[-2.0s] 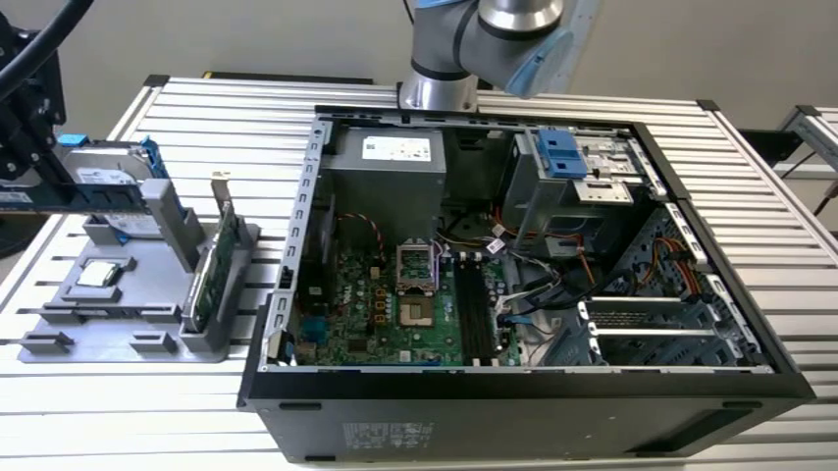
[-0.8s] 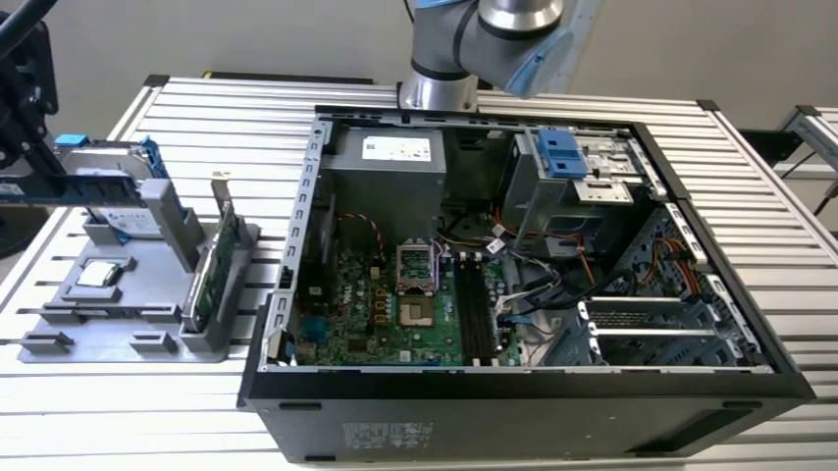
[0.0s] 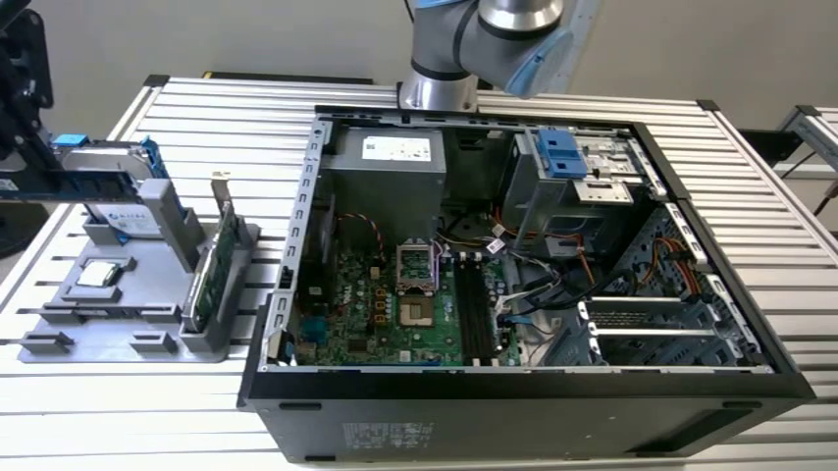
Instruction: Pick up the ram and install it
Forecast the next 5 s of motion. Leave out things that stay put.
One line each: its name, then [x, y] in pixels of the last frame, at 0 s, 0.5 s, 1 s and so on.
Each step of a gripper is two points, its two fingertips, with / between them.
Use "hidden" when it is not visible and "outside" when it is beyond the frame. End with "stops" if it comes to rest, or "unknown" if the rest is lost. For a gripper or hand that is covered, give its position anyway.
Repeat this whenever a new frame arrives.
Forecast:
blue RAM stick: [29, 187] [27, 184] [25, 181] [27, 178] [35, 176] [44, 174] [52, 172] [61, 171] [68, 170] [76, 170] [84, 169]
gripper: [45, 192]/[45, 192] [42, 189]/[42, 189] [38, 186]/[38, 186] [39, 184]/[39, 184] [52, 181]/[52, 181] [64, 178]/[64, 178] [74, 177]/[74, 177] [83, 175]/[83, 175] [90, 174]/[90, 174] [97, 174]/[97, 174] [104, 173]/[104, 173]

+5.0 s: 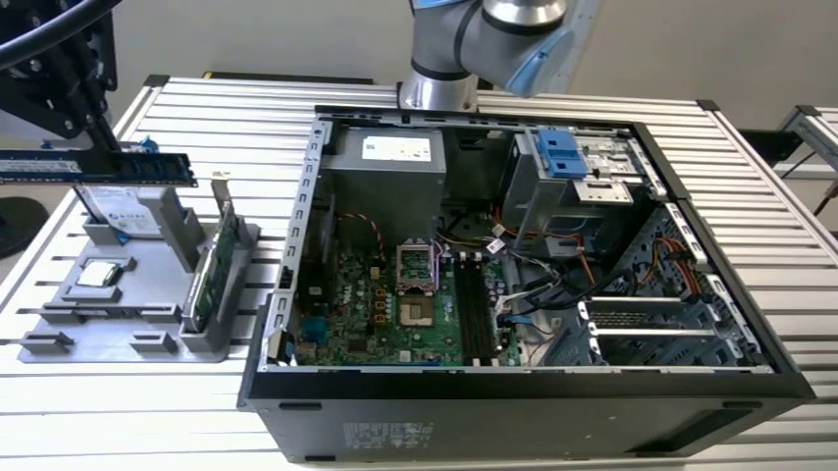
blue RAM stick: [84, 169] [90, 168] [97, 167] [103, 166] [111, 165] [117, 165] [123, 164] [130, 164] [138, 164] [144, 163] [151, 162]
gripper: [104, 173]/[104, 173] [110, 172]/[110, 172] [117, 172]/[117, 172] [123, 171]/[123, 171] [129, 170]/[129, 170] [135, 170]/[135, 170] [141, 169]/[141, 169] [148, 169]/[148, 169] [154, 168]/[154, 168] [162, 168]/[162, 168] [169, 167]/[169, 167]

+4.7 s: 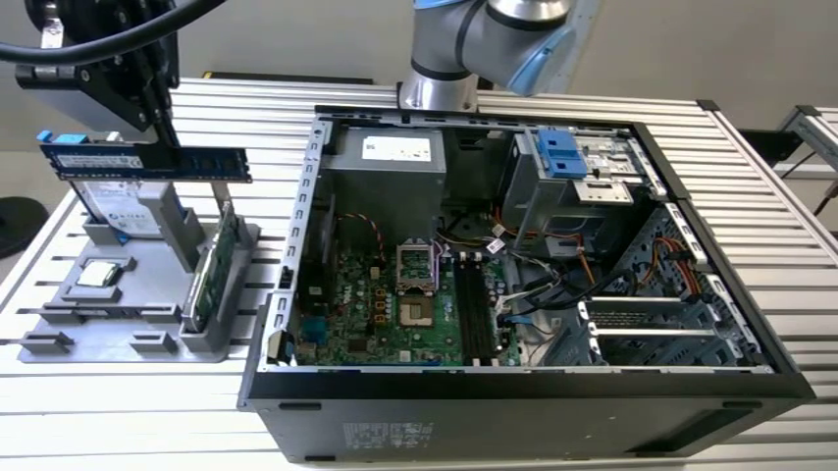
blue RAM stick: [147, 162] [154, 162] [161, 162] [168, 161] [174, 161] [180, 161] [185, 161] [191, 161] [195, 161] [201, 161] [206, 160]
gripper: [164, 167]/[164, 167] [172, 167]/[172, 167] [178, 167]/[178, 167] [184, 166]/[184, 166] [190, 166]/[190, 166] [195, 165]/[195, 165] [201, 164]/[201, 164] [206, 164]/[206, 164] [212, 164]/[212, 164] [218, 163]/[218, 163] [223, 163]/[223, 163]

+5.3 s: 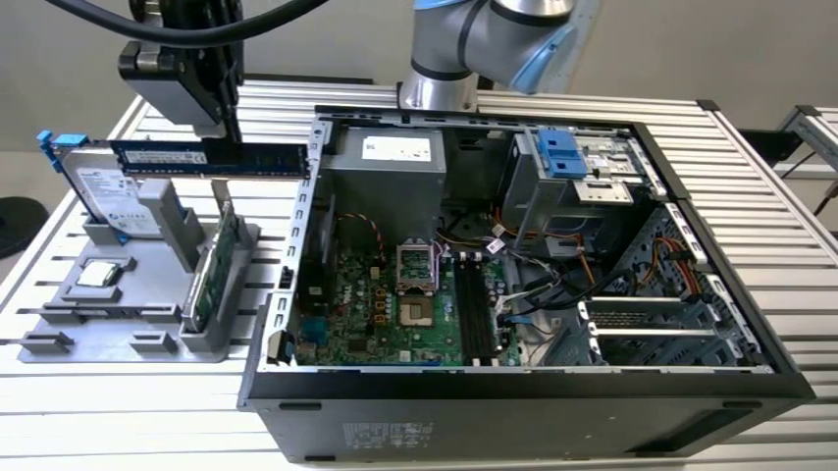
blue RAM stick: [209, 160] [219, 158] [231, 156] [246, 154] [263, 153] [278, 151] [292, 151] [305, 150] [319, 150] [332, 149] [342, 147]
gripper: [226, 163]/[226, 163] [235, 162]/[235, 162] [248, 160]/[248, 160] [263, 157]/[263, 157] [278, 155]/[278, 155] [292, 154]/[292, 154] [305, 153]/[305, 153] [319, 152]/[319, 152] [333, 151]/[333, 151] [345, 150]/[345, 150] [357, 149]/[357, 149]

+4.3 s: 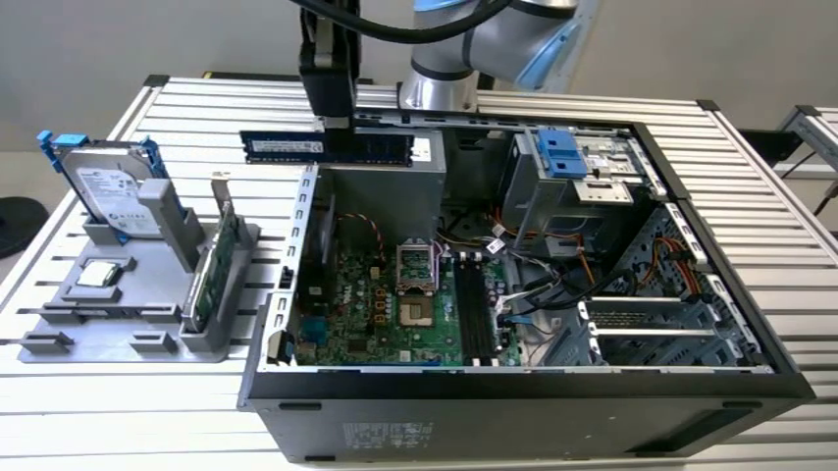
blue RAM stick: [327, 149] [338, 148] [349, 146] [359, 144] [369, 144] [382, 142] [393, 137] [404, 132] [419, 128] [441, 130] [462, 131]
gripper: [340, 151]/[340, 151] [352, 149]/[352, 149] [363, 148]/[363, 148] [372, 146]/[372, 146] [381, 145]/[381, 145] [396, 144]/[396, 144] [406, 138]/[406, 138] [417, 131]/[417, 131] [429, 130]/[429, 130] [450, 130]/[450, 130] [472, 131]/[472, 131]

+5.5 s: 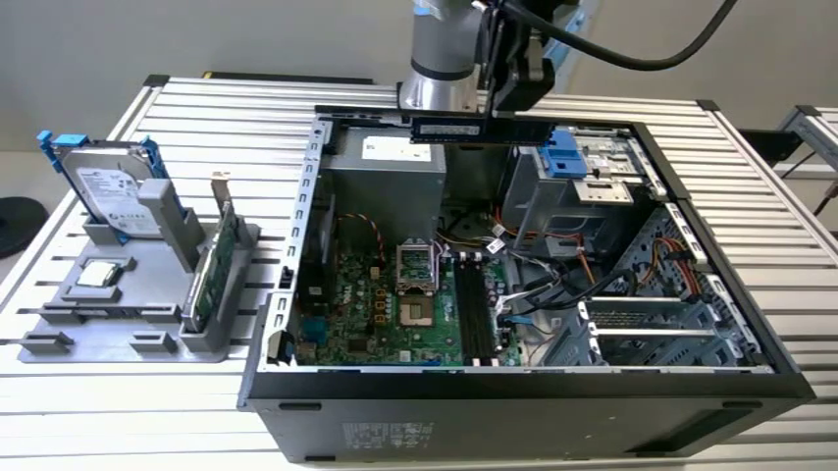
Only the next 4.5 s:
blue RAM stick: [482, 132] [489, 132] [496, 132] [504, 132] [509, 132] stops
gripper: [492, 131]/[492, 131] [510, 131]/[510, 131] [517, 131]/[517, 131] stops

